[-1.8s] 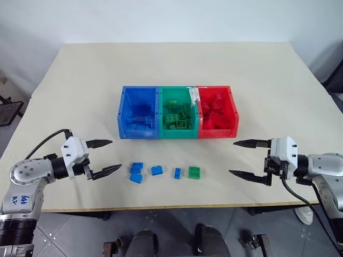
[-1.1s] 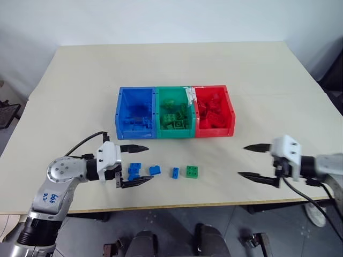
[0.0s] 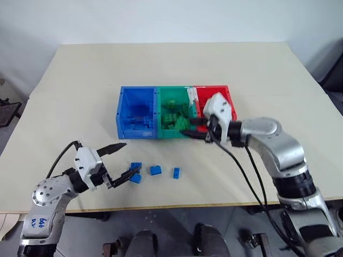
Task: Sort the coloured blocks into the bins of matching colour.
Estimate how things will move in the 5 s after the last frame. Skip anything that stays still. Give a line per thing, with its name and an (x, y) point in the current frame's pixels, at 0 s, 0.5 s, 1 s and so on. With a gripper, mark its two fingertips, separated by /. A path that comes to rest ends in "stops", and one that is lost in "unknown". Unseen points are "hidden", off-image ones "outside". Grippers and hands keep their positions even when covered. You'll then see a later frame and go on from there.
green square brick: (182, 125) (174, 116) (167, 109) (165, 109) (165, 109) (162, 109) hidden hidden (166, 109) (168, 109) (171, 109)
small narrow blue brick: (176, 173) (177, 173) (177, 173) (175, 173) (176, 172) (163, 153) (140, 129) (134, 120) (137, 120) (140, 120) (143, 119)
chunky blue brick: (136, 178) (136, 179) (135, 179) (134, 179) (134, 179) (132, 180) (129, 182) (130, 182) (133, 180) (136, 178) (138, 176)
small narrow blue brick: (135, 170) (135, 170) (135, 171) (133, 171) (133, 171) (131, 172) (128, 174) (130, 174) (133, 172) (136, 171) (138, 169)
left gripper: (126, 144)/(141, 167) (117, 143)/(132, 164) (118, 144)/(130, 167) (136, 152)/(144, 177) (127, 158)/(135, 182) (117, 154)/(129, 177) (109, 152)/(124, 172) (111, 151)/(125, 172) (119, 148)/(129, 172) (135, 152)/(141, 171) (156, 161)/(158, 170)
right gripper: (188, 120)/(180, 132) (205, 135)/(200, 155) (226, 148)/(222, 175) (221, 147)/(217, 173) (188, 156)/(185, 176) (162, 144)/(158, 159) (143, 111)/(135, 125) (161, 113)/(153, 132) (205, 141)/(201, 167) (223, 157)/(219, 186) (224, 164)/(217, 196)

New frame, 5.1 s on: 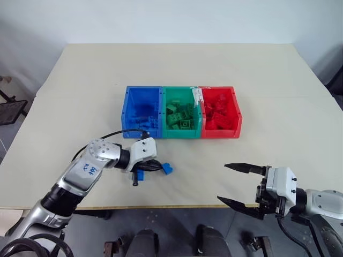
chunky blue brick: (167, 168) (173, 170) (173, 170) (168, 157) (153, 123) (140, 106) (139, 108) (139, 108) (141, 108) stops
chunky blue brick: (138, 176) (138, 176) (138, 176) (137, 177) (138, 176) (136, 177) (136, 177) (136, 177) (137, 178) (138, 180) (144, 145)
left gripper: (161, 165)/(162, 168) (166, 164)/(167, 170) (175, 157)/(175, 182) (169, 148)/(171, 164) (153, 117)/(160, 126) (124, 104)/(137, 119) (98, 132)/(109, 154) (116, 160)/(120, 187) (136, 169)/(137, 193) (141, 174)/(141, 187) (144, 141)/(147, 151)
right gripper: (224, 165)/(217, 197) (227, 167)/(220, 197) (236, 167)/(228, 197) (231, 162)/(223, 192) (221, 140)/(209, 169) (215, 131)/(202, 160) (208, 144)/(201, 174) (208, 152)/(206, 182) (212, 154)/(208, 184) (212, 154)/(207, 184) (229, 144)/(217, 171)

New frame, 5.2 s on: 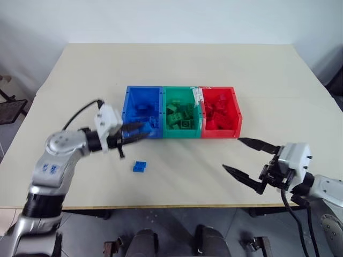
chunky blue brick: (142, 108) (137, 109) (134, 110) (136, 110) (135, 110) (137, 110) (137, 110) hidden hidden (132, 111) (135, 110)
chunky blue brick: (146, 127) (146, 105) (144, 113) (145, 113) (145, 113) (146, 112) (146, 112) (147, 113) (145, 113) (142, 113) (145, 113)
small narrow blue brick: (138, 169) (135, 171) (135, 171) (136, 170) (136, 171) (138, 171) (139, 172) (143, 132) (146, 107) (146, 111) (149, 111)
left gripper: (145, 124)/(150, 134) (139, 98)/(148, 108) (97, 111)/(112, 131) (97, 143)/(105, 167) (129, 162)/(131, 187) (140, 168)/(142, 193) (144, 169)/(145, 183) (144, 128)/(148, 134) (129, 103)/(139, 113) (100, 112)/(115, 129) (95, 143)/(109, 162)
right gripper: (237, 139)/(222, 164) (242, 130)/(224, 155) (219, 136)/(208, 165) (205, 143)/(202, 174) (208, 149)/(204, 179) (210, 150)/(205, 180) (214, 150)/(208, 180) (230, 136)/(217, 163) (232, 127)/(216, 154) (218, 130)/(207, 159) (205, 142)/(202, 173)

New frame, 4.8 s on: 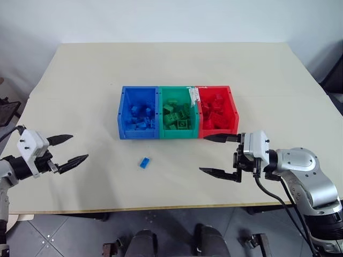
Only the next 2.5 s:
small narrow blue brick: (144, 163) (145, 162) (148, 161) (148, 124) (141, 107) (142, 110)
left gripper: (73, 136)/(88, 155) (128, 154)/(140, 173) (145, 159)/(149, 167) (143, 124)/(147, 130) (126, 117)/(133, 127) (111, 140)/(122, 155)
right gripper: (203, 138)/(199, 168) (209, 150)/(206, 180) (211, 154)/(208, 184) (223, 143)/(212, 170) (230, 140)/(217, 164) (228, 145)/(217, 170)

